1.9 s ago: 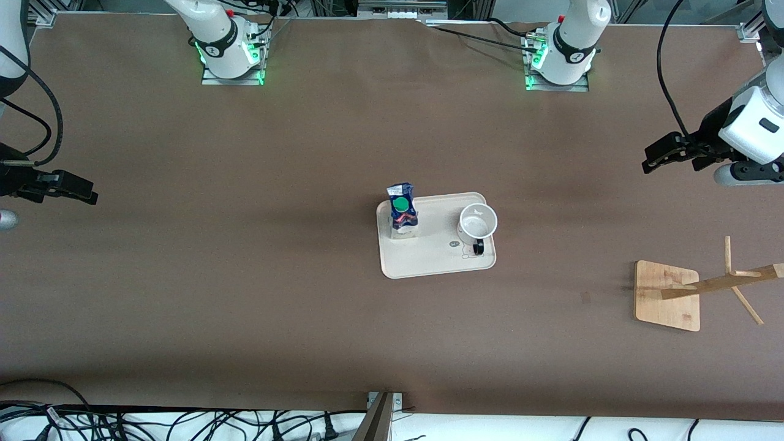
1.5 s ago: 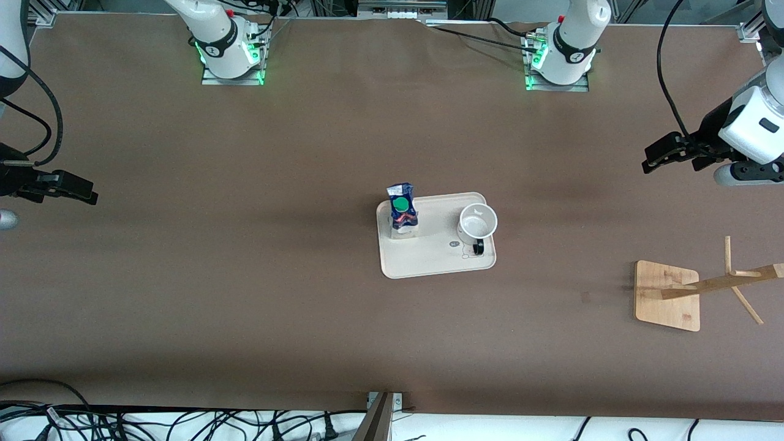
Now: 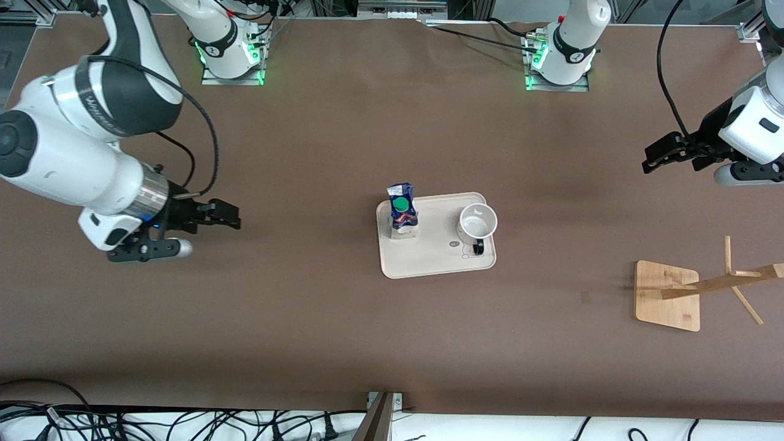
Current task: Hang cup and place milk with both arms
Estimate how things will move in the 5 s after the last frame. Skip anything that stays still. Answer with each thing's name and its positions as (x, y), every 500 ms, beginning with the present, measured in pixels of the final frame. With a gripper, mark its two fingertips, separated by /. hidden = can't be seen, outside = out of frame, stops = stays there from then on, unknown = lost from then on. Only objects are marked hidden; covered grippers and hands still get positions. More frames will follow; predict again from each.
robot's left gripper: (646, 169)/(692, 167) (646, 169)/(692, 167) (646, 169)/(692, 167) (646, 169)/(692, 167) (647, 169)/(693, 167) (652, 168)/(699, 167) (655, 165)/(703, 165) (650, 165)/(698, 165) (648, 165)/(696, 165) (643, 166)/(690, 165) (622, 171)/(667, 169)
robot's right gripper: (195, 229)/(235, 225) (268, 232)/(306, 233) (307, 220)/(345, 224) (343, 204)/(381, 207) (372, 205)/(409, 205) (379, 201)/(415, 202) (379, 202)/(416, 202) (385, 200)/(421, 200) (384, 202)/(420, 201) (396, 205)/(409, 204) (399, 206)/(411, 206)

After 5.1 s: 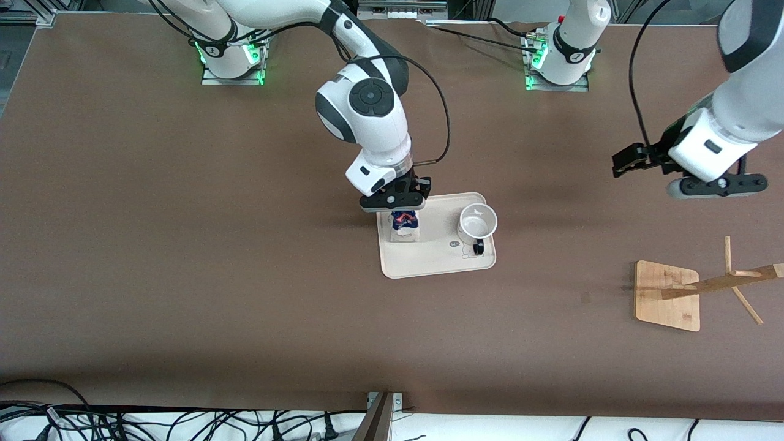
blue and white milk carton: (404, 214) (351, 221) (272, 228) (193, 211) (135, 192) (140, 206) (153, 209) (167, 212) (174, 213) (179, 218) (179, 218)
white smiley mug: (478, 225) (478, 225) (478, 225) (478, 225) (478, 225) (478, 225) (478, 225) hidden (578, 242) (658, 238) (692, 240)
robot's left gripper: (614, 173)/(659, 171) (550, 203)/(591, 200) (472, 210)/(509, 207) (440, 222)/(473, 218) (437, 223)/(470, 220) (442, 224)/(466, 221) (456, 226)/(458, 226) (477, 234)/(480, 233) (564, 234)/(567, 234) (649, 229)/(652, 229) (679, 231)/(682, 231)
robot's right gripper: (399, 206)/(411, 206) (344, 207)/(357, 209) (259, 221)/(273, 222) (171, 206)/(186, 204) (112, 188)/(127, 188) (122, 204)/(135, 205) (136, 206)/(148, 207) (150, 206)/(161, 207) (157, 206)/(168, 207) (142, 206)/(171, 209) (111, 196)/(149, 197)

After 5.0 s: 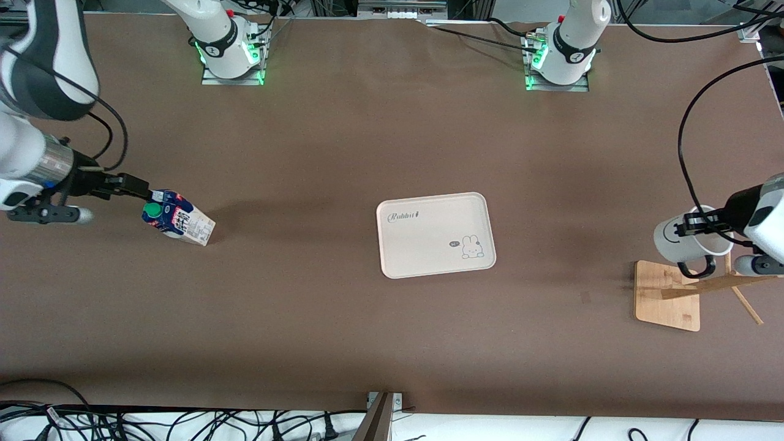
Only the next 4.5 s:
white smiley mug: (692, 240) (729, 245) (726, 252) (733, 253) (728, 269) (719, 285) (718, 282) stops
robot's left gripper: (679, 231)/(683, 231) (717, 232)/(720, 233) (713, 238)/(717, 238) (726, 240)/(729, 240) (727, 238)/(748, 241) (685, 227)/(732, 238) (652, 202)/(701, 213) (640, 175)/(688, 182) (642, 170)/(689, 173) (650, 176)/(696, 177)
robot's right gripper: (110, 196)/(149, 197) (45, 176)/(96, 177) (49, 171)/(105, 167) (35, 169)/(92, 166) (50, 168)/(105, 166) (28, 176)/(83, 178) (27, 174)/(81, 177) (17, 171)/(70, 176) (22, 165)/(75, 169) (45, 168)/(93, 170)

